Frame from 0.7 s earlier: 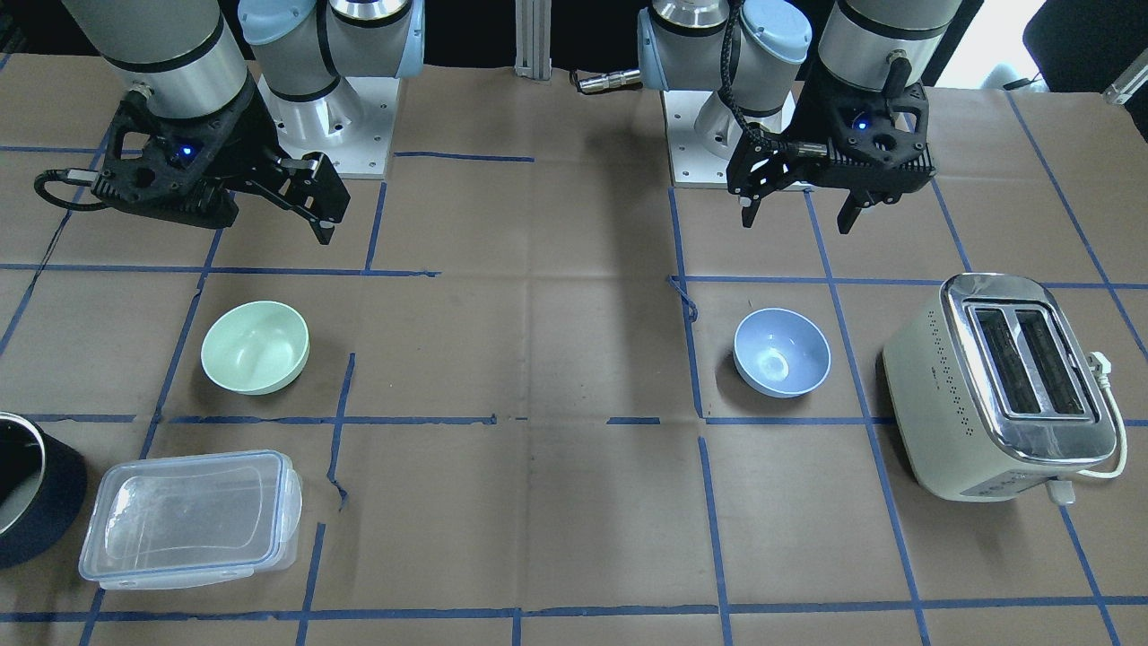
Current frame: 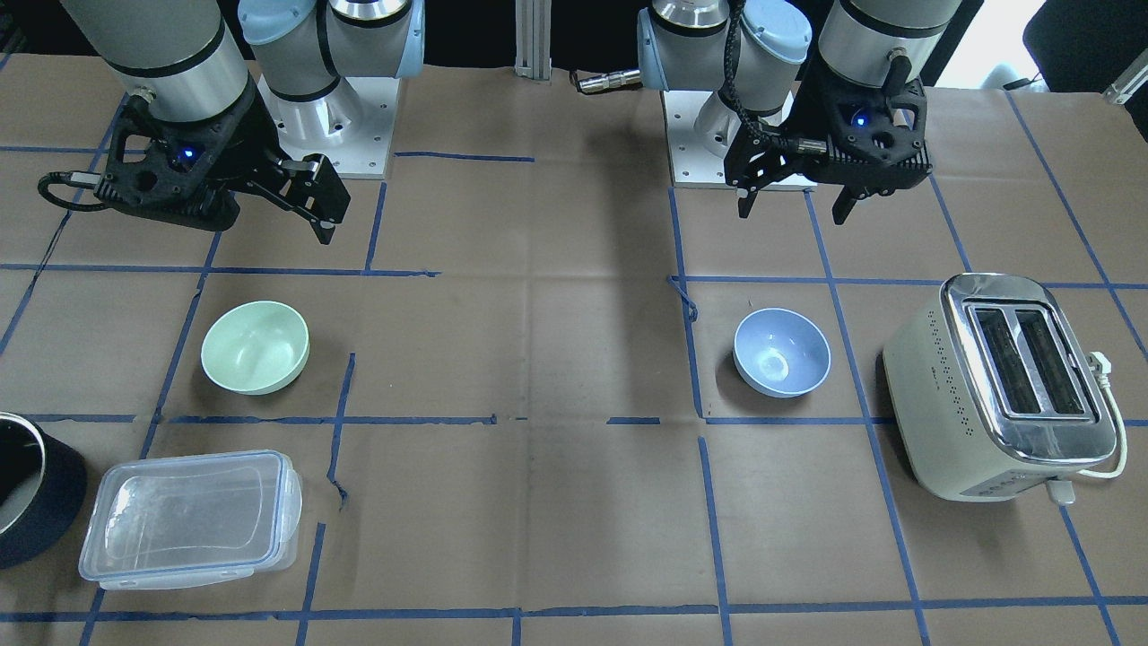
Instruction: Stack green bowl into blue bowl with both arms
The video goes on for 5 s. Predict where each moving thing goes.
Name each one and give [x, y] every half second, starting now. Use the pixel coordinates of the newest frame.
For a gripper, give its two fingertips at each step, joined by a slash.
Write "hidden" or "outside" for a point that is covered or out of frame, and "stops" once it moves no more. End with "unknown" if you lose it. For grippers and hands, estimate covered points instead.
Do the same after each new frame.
green bowl: [255, 348] [255, 348] [255, 348] [255, 348] [255, 348] [255, 348] [254, 348] [248, 351] [234, 341] [203, 301] [210, 293]
blue bowl: [782, 352] [782, 352] [782, 352] [782, 352] [782, 352] [782, 352] [779, 353] [722, 377] [652, 393] [553, 393] [540, 394]
robot's left gripper: [830, 219]/[744, 213] [825, 217]/[741, 214] [823, 225]/[740, 223] [810, 282]/[737, 281] [785, 329]/[723, 327] [765, 349]/[712, 348] [741, 356]/[728, 356] [711, 370]/[707, 369] [589, 384]/[586, 383] [498, 378]/[495, 377] [506, 377]/[488, 372]
robot's right gripper: [323, 238]/[236, 220] [234, 250]/[147, 235] [137, 253]/[55, 246] [174, 305]/[102, 295] [229, 340]/[161, 335] [253, 337]/[187, 341] [253, 341]/[199, 345] [227, 348]/[218, 348] [184, 347]/[181, 347] [151, 303]/[147, 303] [162, 286]/[158, 287]

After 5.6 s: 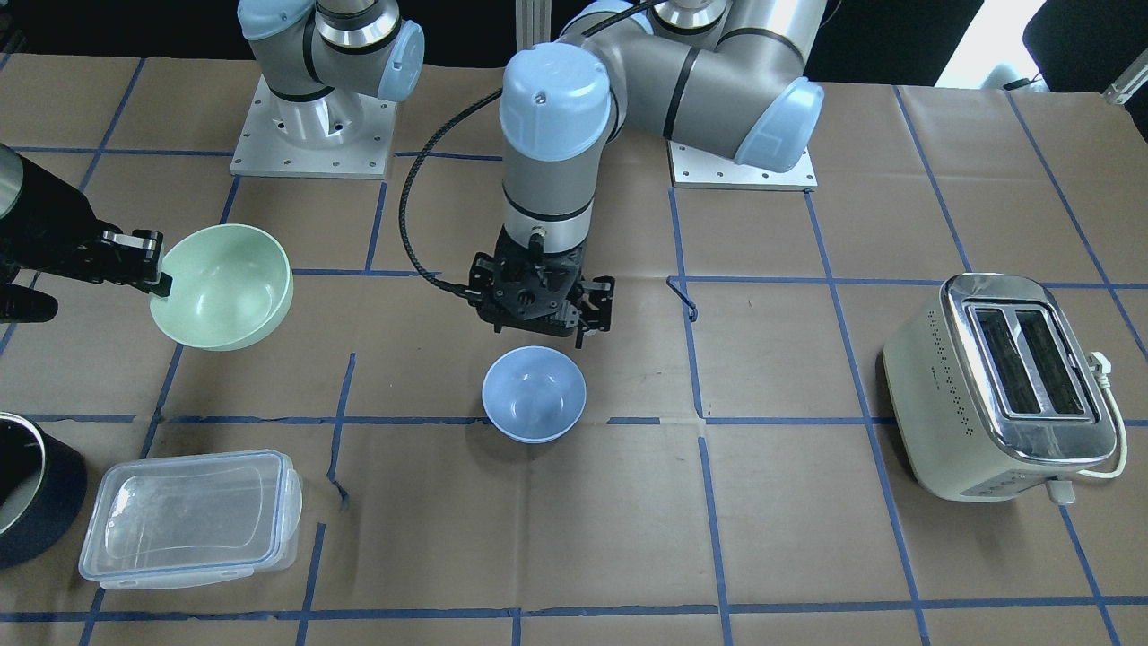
green bowl: [221, 287] [304, 320] [409, 346] [514, 371] [532, 380] [535, 386] stops
robot's left gripper: [575, 339]/[502, 324] [728, 239]/[643, 232] [803, 213]/[718, 210] [805, 220]/[720, 217] [806, 221]/[721, 218] [806, 220]/[721, 217] [806, 219]/[721, 216] [807, 219]/[721, 216] [796, 220]/[712, 215] stops
robot's right gripper: [170, 288]/[167, 289] [257, 315]/[253, 315] [419, 350]/[416, 349] [478, 365]/[475, 364] [480, 369]/[477, 368] [487, 377]/[485, 376] [502, 378]/[473, 373] [491, 344]/[422, 330] [394, 244]/[312, 228] [353, 212]/[269, 196] [342, 211]/[257, 195]

